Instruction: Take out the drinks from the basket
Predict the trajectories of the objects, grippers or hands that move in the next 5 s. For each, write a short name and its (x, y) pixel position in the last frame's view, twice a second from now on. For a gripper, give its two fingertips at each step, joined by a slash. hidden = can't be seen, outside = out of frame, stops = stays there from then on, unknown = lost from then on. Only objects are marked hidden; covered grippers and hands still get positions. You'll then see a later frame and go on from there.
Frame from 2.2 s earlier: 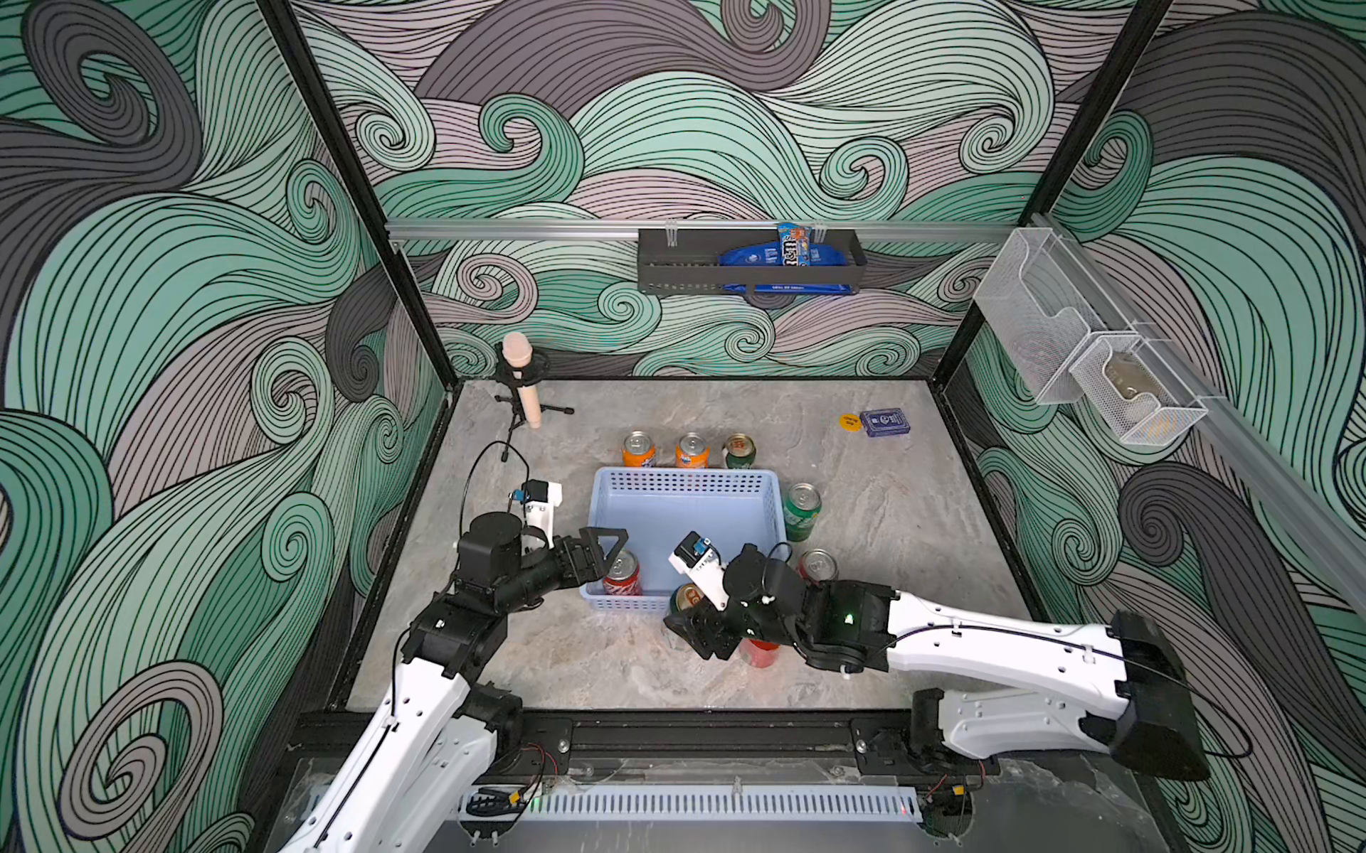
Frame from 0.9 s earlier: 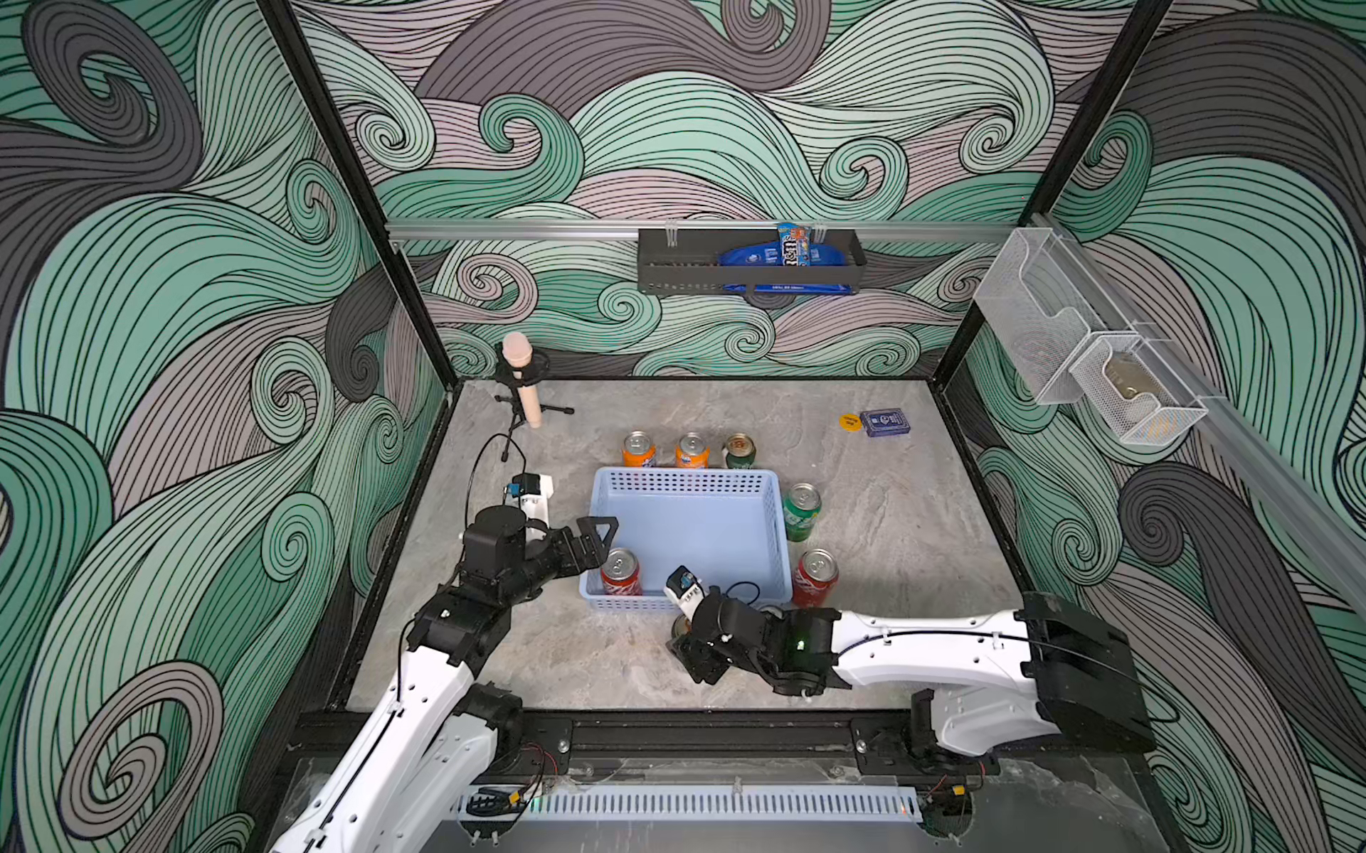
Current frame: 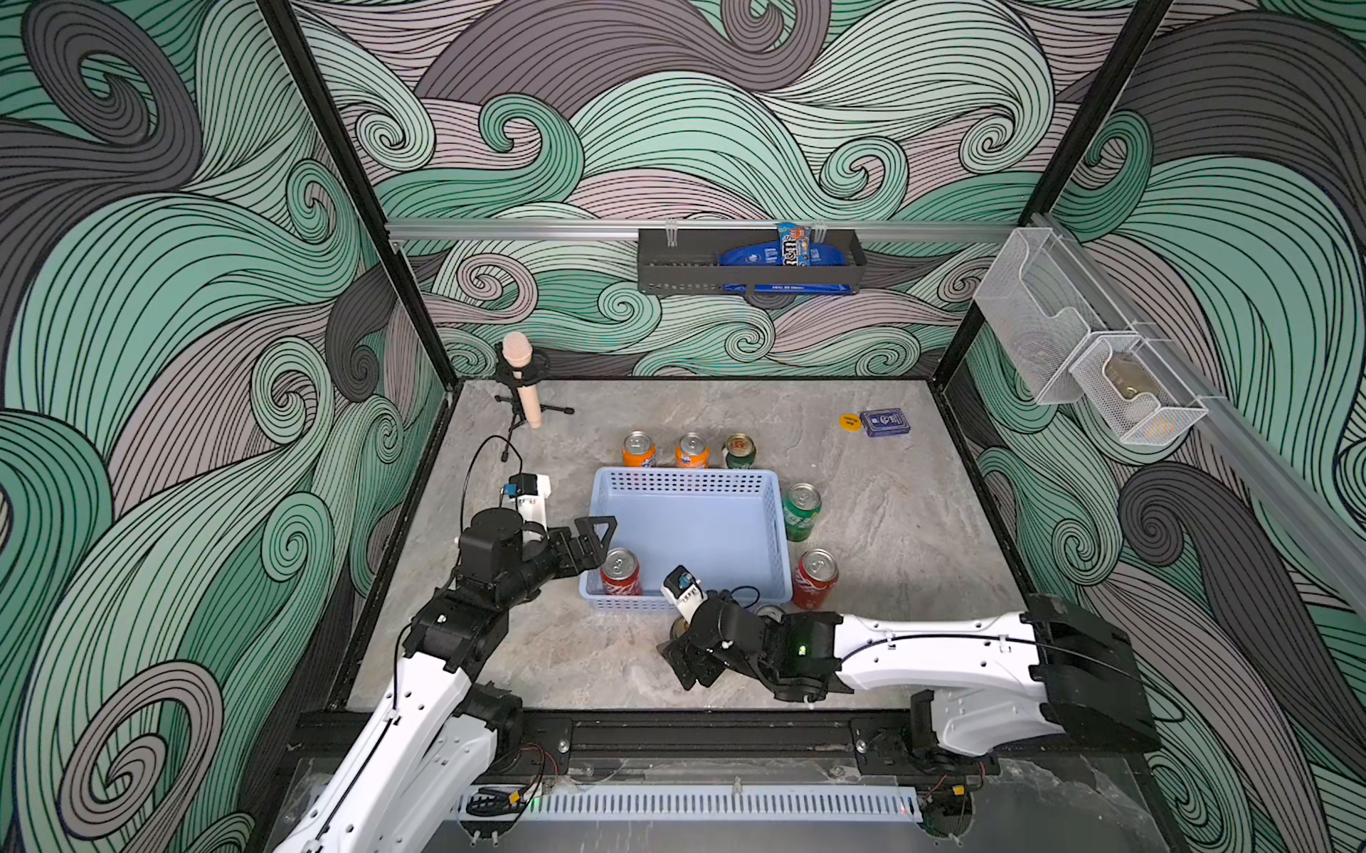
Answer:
red cola can: (619, 576) (619, 576) (619, 576) (619, 576) (619, 576) hidden (630, 553) (630, 572) (619, 616) (619, 633) hidden
robot's left gripper: (571, 531)/(615, 521) (560, 530)/(603, 516) (544, 536)/(587, 512) (519, 531)/(561, 503) (516, 527)/(557, 499) (525, 524)/(564, 498) (553, 522)/(587, 507) (559, 539)/(592, 527) (546, 550)/(582, 532) (530, 536)/(568, 513) (523, 532)/(562, 507)
robot's right gripper: (660, 650)/(698, 612) (656, 601)/(702, 567) (622, 589)/(668, 560) (600, 580)/(645, 553) (598, 578)/(637, 555) (609, 573)/(643, 553) (614, 538)/(650, 518) (614, 569)/(649, 544) (603, 618)/(638, 587) (602, 642)/(636, 611) (595, 656)/(628, 625)

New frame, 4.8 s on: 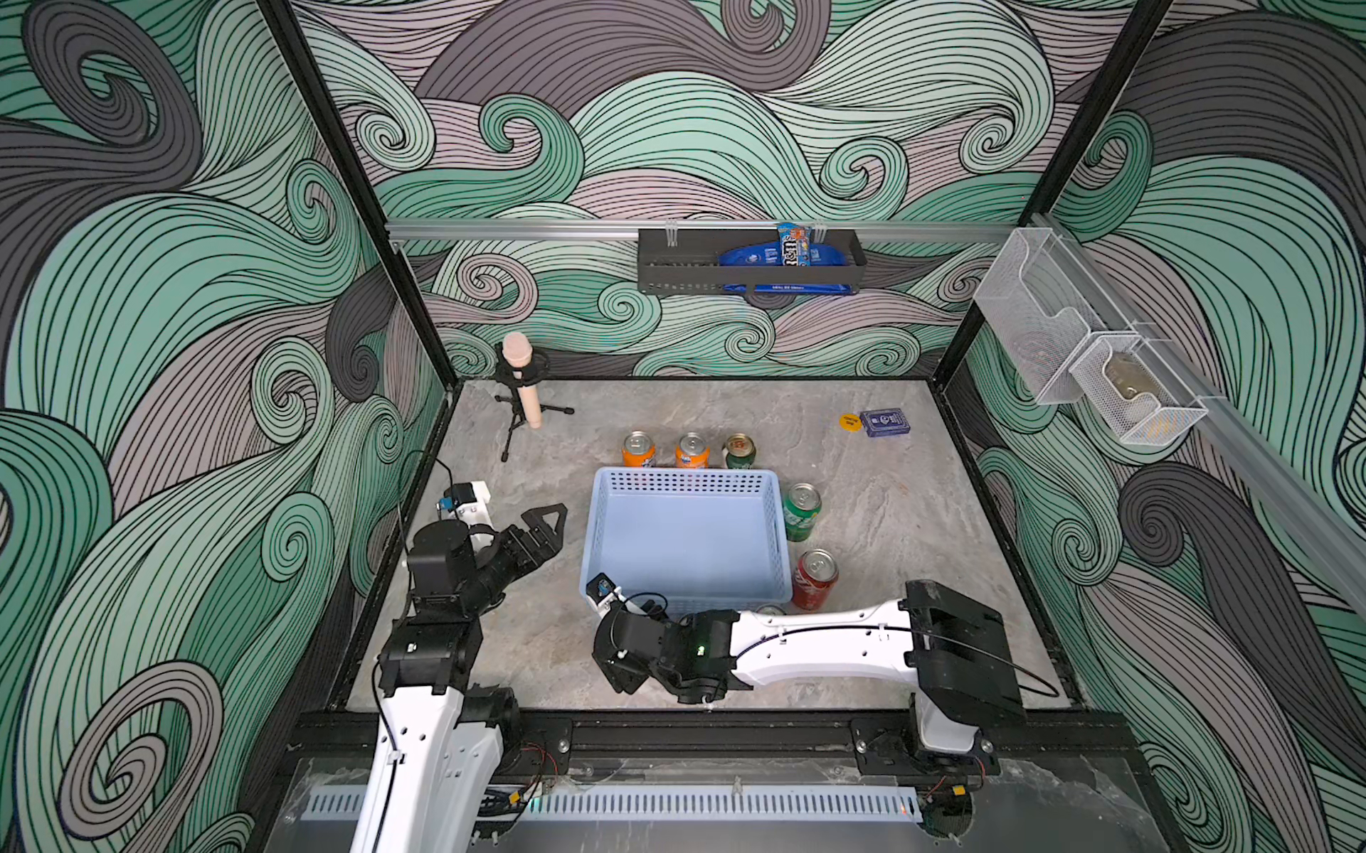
robot's left gripper: (525, 532)/(563, 508) (520, 531)/(560, 506) (509, 530)/(550, 503) (479, 498)/(525, 468) (458, 509)/(505, 477) (460, 533)/(507, 501) (463, 516)/(512, 489) (487, 503)/(540, 490) (507, 484)/(559, 482) stops
robot's right gripper: (598, 654)/(631, 622) (589, 656)/(624, 624) (579, 657)/(627, 612) (628, 531)/(687, 500) (845, 471)/(906, 479) (882, 501)/(942, 516) (880, 487)/(938, 501) (874, 484)/(932, 494) stops

